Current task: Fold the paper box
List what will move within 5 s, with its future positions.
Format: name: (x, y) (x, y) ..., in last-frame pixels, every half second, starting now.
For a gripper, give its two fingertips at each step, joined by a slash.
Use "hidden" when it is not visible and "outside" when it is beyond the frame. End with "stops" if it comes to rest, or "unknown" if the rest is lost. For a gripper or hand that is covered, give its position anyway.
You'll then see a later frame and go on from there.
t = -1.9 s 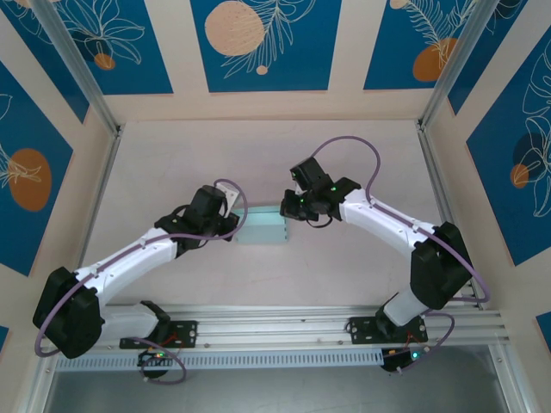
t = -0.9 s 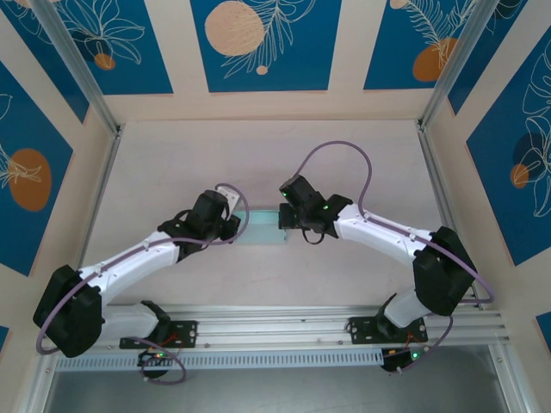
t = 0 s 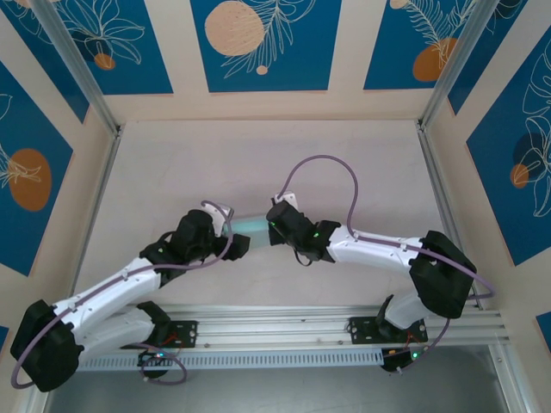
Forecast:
robot's left gripper: (224, 229)/(247, 238) (212, 220)/(241, 224) (212, 218)/(235, 219) (220, 221)/(235, 219) (221, 220)/(236, 219) (221, 220)/(236, 219) (221, 221)/(236, 219) (214, 226)/(233, 225) (208, 227)/(225, 225) (217, 228)/(221, 227) (217, 229)/(218, 229)
robot's right gripper: (278, 222)/(278, 222) (276, 223)/(277, 222) (274, 222)/(275, 222) (273, 226)/(277, 225) (263, 233)/(278, 227) (271, 215)/(287, 214) (269, 223)/(281, 225) (267, 223)/(276, 225) stops

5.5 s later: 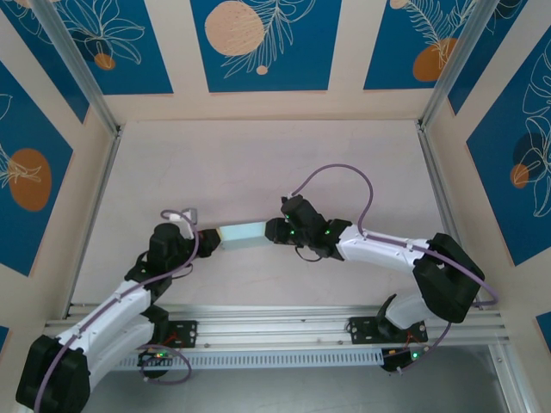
light blue paper box: (245, 236) (251, 236) (252, 237) (250, 227) (248, 217) (247, 212) stops
robot's left gripper: (219, 235)/(221, 234) (221, 245)/(224, 244) (215, 260)/(226, 257) (216, 246)/(232, 243) (225, 231)/(233, 229) (219, 224)/(236, 219) (194, 215)/(221, 211) (168, 208)/(200, 208) (160, 211)/(192, 213) (165, 205)/(196, 209) (172, 201)/(203, 207)
robot's right gripper: (269, 230)/(275, 231) (273, 248)/(280, 248) (281, 261)/(293, 261) (271, 243)/(286, 246) (265, 221)/(276, 223) (262, 207)/(276, 209) (292, 202)/(312, 203) (342, 201)/(374, 207) (352, 202)/(385, 205) (356, 198)/(388, 201) (357, 194)/(387, 197)

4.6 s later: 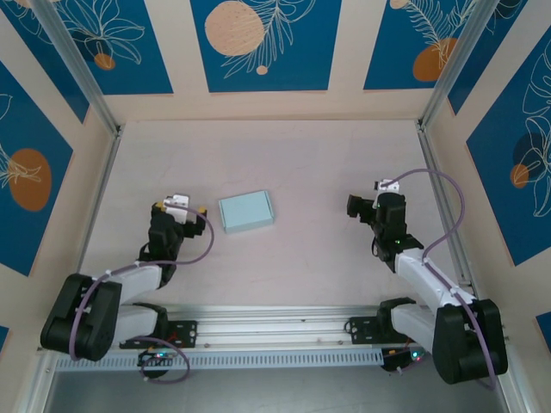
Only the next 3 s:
robot's left gripper: (167, 203)/(198, 208) (172, 200)/(202, 206) (171, 197)/(201, 203) (173, 199)/(203, 206) (173, 200)/(203, 207) (172, 194)/(201, 200) (161, 194)/(191, 195)
robot's right gripper: (357, 196)/(388, 200) (356, 194)/(386, 198) (347, 193)/(376, 193) stops

